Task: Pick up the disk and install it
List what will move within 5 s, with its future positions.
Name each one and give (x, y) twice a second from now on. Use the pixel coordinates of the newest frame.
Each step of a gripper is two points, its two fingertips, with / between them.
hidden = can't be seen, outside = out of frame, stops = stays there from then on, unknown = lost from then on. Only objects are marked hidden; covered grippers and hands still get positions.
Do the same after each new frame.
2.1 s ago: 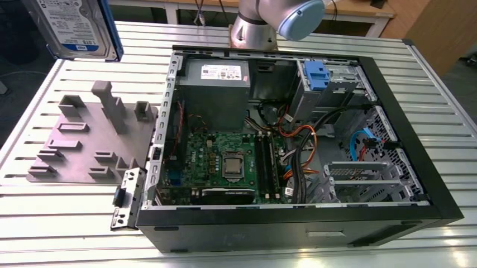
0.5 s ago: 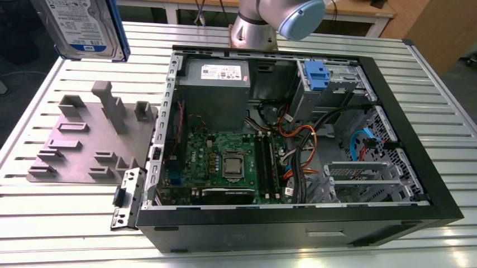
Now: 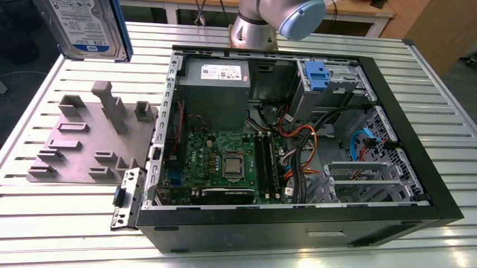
hard disk in blue caddy: (84, 16) (85, 17) (86, 17) (87, 18) (90, 18) (92, 18) (95, 18) (98, 18) (100, 19) stops

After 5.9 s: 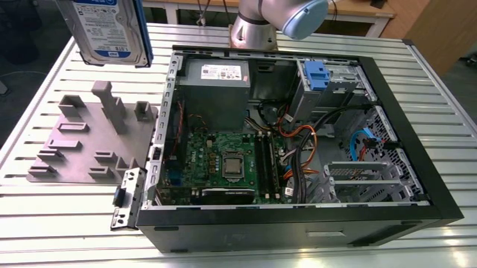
hard disk in blue caddy: (107, 21) (108, 21) (109, 21) (111, 21) (112, 21) (113, 21) (113, 21) (114, 21) (117, 22) (120, 22) (125, 23)
gripper: outside outside outside outside outside outside outside outside outside outside/(83, 0) outside/(91, 1)

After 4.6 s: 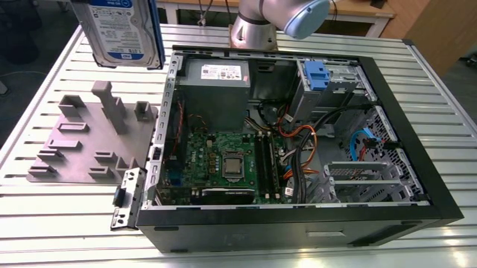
hard disk in blue caddy: (121, 22) (126, 23) (131, 23) (136, 23) (142, 24) (145, 24) (148, 24) (151, 24) (151, 25) stops
gripper: outside/(84, 0) outside/(92, 1) outside/(100, 2) outside/(106, 2) outside/(111, 2) outside/(116, 3) outside/(119, 3) outside/(122, 3) stops

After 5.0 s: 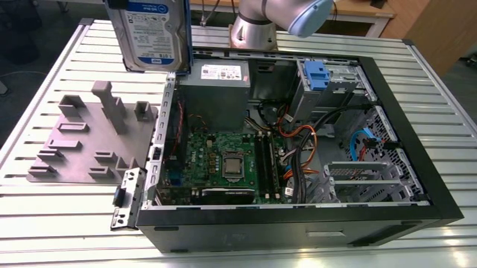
hard disk in blue caddy: (152, 28) (157, 28) (162, 28) (167, 28) (171, 28) (174, 28) (175, 28) (176, 28) (178, 28) stops
gripper: outside/(122, 6) outside/(128, 7) outside/(134, 7) outside/(139, 8) outside/(144, 8) outside/(148, 8) outside/(150, 9) outside/(150, 9) outside/(151, 9) outside/(154, 9) outside/(155, 9)

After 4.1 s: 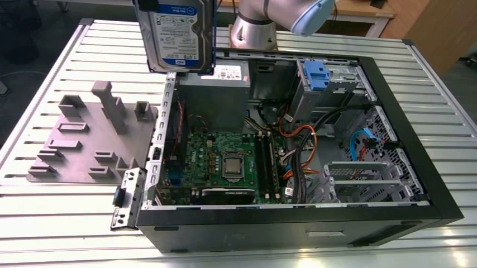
hard disk in blue caddy: (178, 28) (180, 29) (180, 29) (180, 29) (183, 29) (185, 29) (187, 29) (191, 29) (197, 30) (197, 33) (198, 35)
gripper: outside/(151, 9) outside/(154, 9) outside/(155, 9) outside/(155, 9) outside/(155, 9) outside/(157, 9) outside/(160, 9) (168, 0)/(165, 10) (175, 1)/(172, 10) (176, 4)/(173, 13) (176, 6)/(173, 16)

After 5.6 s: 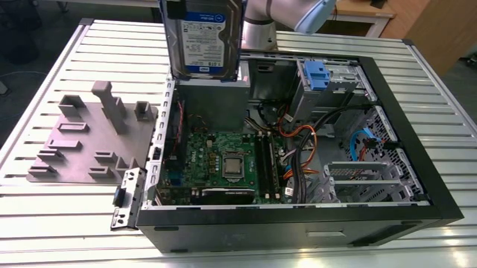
hard disk in blue caddy: (203, 35) (210, 36) (215, 37) (220, 38) (226, 39) (233, 40) (236, 42) (238, 43) (238, 44) stops
gripper: (181, 7)/(178, 16) (190, 7)/(187, 17) (193, 9)/(191, 19) (195, 11)/(193, 21) (204, 12)/(202, 22) (212, 13)/(211, 23) (215, 16)/(214, 26) (217, 18)/(216, 28) stops

